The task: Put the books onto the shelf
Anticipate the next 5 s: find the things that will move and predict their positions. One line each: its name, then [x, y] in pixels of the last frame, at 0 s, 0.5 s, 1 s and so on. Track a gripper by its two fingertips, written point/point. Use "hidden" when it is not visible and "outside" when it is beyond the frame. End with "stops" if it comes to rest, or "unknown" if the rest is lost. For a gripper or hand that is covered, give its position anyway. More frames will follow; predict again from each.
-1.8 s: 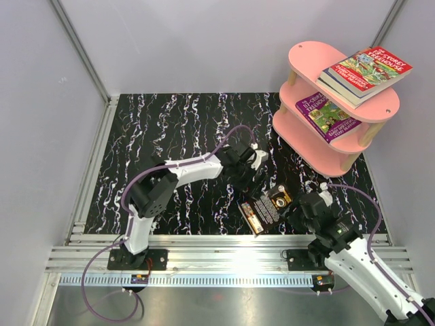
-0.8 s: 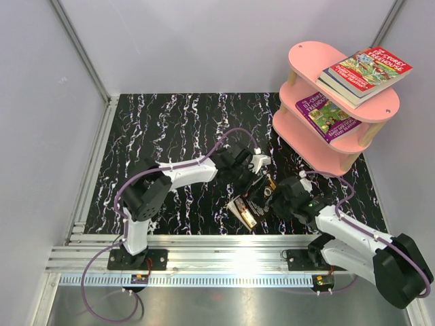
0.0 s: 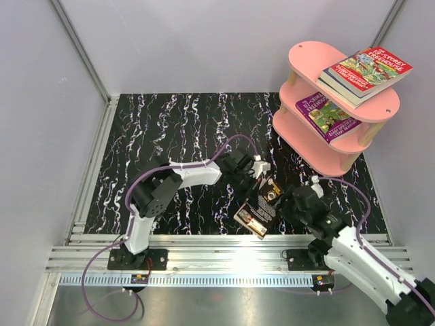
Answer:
black paperback book: [260, 207] [257, 199] [255, 197] [252, 197] [257, 193] [264, 188] [266, 178] [266, 164] [262, 154] [256, 149] [250, 149]
robot's left gripper: [258, 209]/[258, 209] [255, 201]/[255, 201] [256, 197]/[256, 197] [254, 194]/[254, 194] [251, 198]/[253, 193] [246, 179]/[258, 176] [225, 179]/[240, 176] [244, 187]/[252, 179] [241, 185]/[249, 176] [238, 182]/[250, 174] [237, 173]/[249, 165]
robot's right gripper: [269, 203]/[281, 213] [269, 205]/[284, 218] [263, 193]/[275, 205] [257, 187]/[266, 199] [263, 190]/[264, 192] [274, 181]/[276, 183] [275, 169]/[277, 171] [276, 156]/[277, 157] [274, 148]/[274, 149] [267, 141]/[266, 143] [263, 141]/[261, 143]

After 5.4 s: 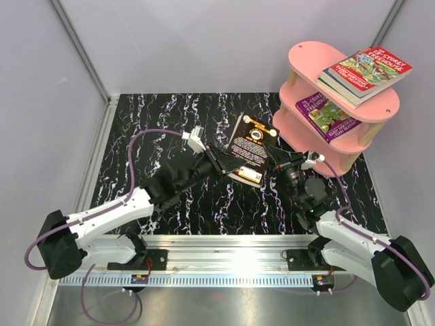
black paperback book: [251, 149] [252, 145] [255, 146] [257, 147] [287, 130] [287, 138] [295, 127] [314, 131] [330, 128] [336, 121] [334, 117]
robot's left gripper: [242, 161]/[244, 160] [240, 150]/[242, 149] [242, 140]/[243, 139] [235, 136]/[246, 131] [216, 138]/[227, 134] [211, 148]/[222, 144] [209, 150]/[220, 146] [209, 152]/[220, 148] [208, 153]/[220, 150] [208, 156]/[219, 152] [208, 157]/[220, 153]
robot's right gripper: [263, 144]/[261, 145] [261, 145]/[260, 147] [251, 154]/[250, 156] [254, 155]/[254, 156] [278, 145]/[278, 146] [278, 152]/[279, 154] [281, 139]/[283, 141] [301, 146]/[302, 149] [322, 136]/[321, 138] [329, 126]/[328, 127] [323, 127]/[321, 129]

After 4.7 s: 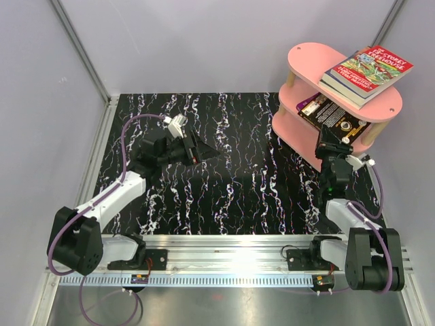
black paperback book: [335, 118] [332, 115] [330, 112] [327, 111] [324, 109] [326, 109] stops
robot's left gripper: [208, 156]/[219, 153] [208, 158]/[220, 154] [207, 157]/[219, 153] [207, 159]/[218, 155] [208, 161]/[218, 156] [208, 162]/[219, 157] [208, 164]/[219, 159] [207, 165]/[218, 160] [207, 165]/[218, 160] [206, 166]/[217, 161] [181, 157]/[202, 159]
robot's right gripper: [324, 126]/[323, 128] [322, 123]/[321, 125] [322, 116]/[319, 123] [320, 107]/[314, 120] [321, 103]/[310, 117] [318, 111]/[316, 113] [334, 107]/[325, 123] [310, 102]/[305, 122] [312, 110]/[308, 130] [314, 138]/[316, 154] [296, 163]/[309, 167]

